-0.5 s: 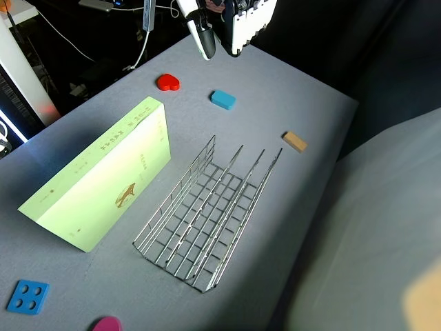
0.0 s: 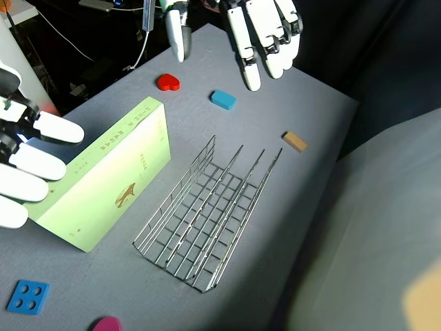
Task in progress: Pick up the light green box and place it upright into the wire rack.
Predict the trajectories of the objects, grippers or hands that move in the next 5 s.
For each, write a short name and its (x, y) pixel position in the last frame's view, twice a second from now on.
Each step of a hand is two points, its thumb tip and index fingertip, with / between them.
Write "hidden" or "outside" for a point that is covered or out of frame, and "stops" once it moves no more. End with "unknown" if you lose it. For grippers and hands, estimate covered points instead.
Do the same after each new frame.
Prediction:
light green box: (101, 175) (101, 175) (101, 175) (101, 175) (101, 175) (101, 175) (98, 174) (89, 172) (85, 160) (96, 141) (118, 148)
left robot hand: (17, 77)/(83, 134) (49, 82)/(117, 139) (82, 87)/(151, 144) (99, 98)/(173, 146) (96, 115)/(174, 147) (95, 126)/(170, 154) (95, 132)/(157, 157) (94, 135)/(135, 153) (91, 122)/(126, 137) (96, 90)/(143, 102) (128, 95)/(174, 106)
right robot hand: (181, 61)/(254, 90) (179, 60)/(253, 90) (178, 60)/(252, 90) (184, 60)/(258, 89) (200, 61)/(272, 86) (207, 61)/(277, 85) (207, 61)/(276, 85) (208, 61)/(276, 85) (208, 61)/(276, 85) (208, 61)/(275, 85) (213, 60)/(279, 82)

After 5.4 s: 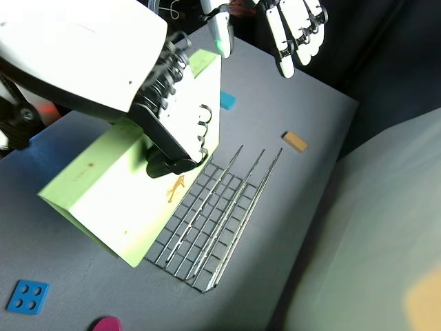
light green box: (140, 159) (153, 157) (165, 156) (178, 155) (181, 166) (184, 176) (185, 180) (186, 190) stops
left robot hand: (157, 109)/(198, 120) (169, 112)/(207, 124) (181, 115)/(216, 127) (193, 119)/(225, 131) (193, 130)/(223, 141) (193, 142)/(222, 152) (193, 146)/(221, 156) (194, 157)/(222, 168) (193, 160)/(222, 170) (185, 157)/(234, 173) (159, 132)/(238, 151)
right robot hand: (227, 57)/(289, 77) (227, 56)/(290, 76) (228, 56)/(291, 76) (229, 56)/(293, 75) (226, 56)/(291, 76) (224, 55)/(288, 76) (211, 57)/(277, 81) (189, 59)/(257, 87) (181, 59)/(250, 88) (175, 59)/(245, 89) (171, 59)/(241, 90)

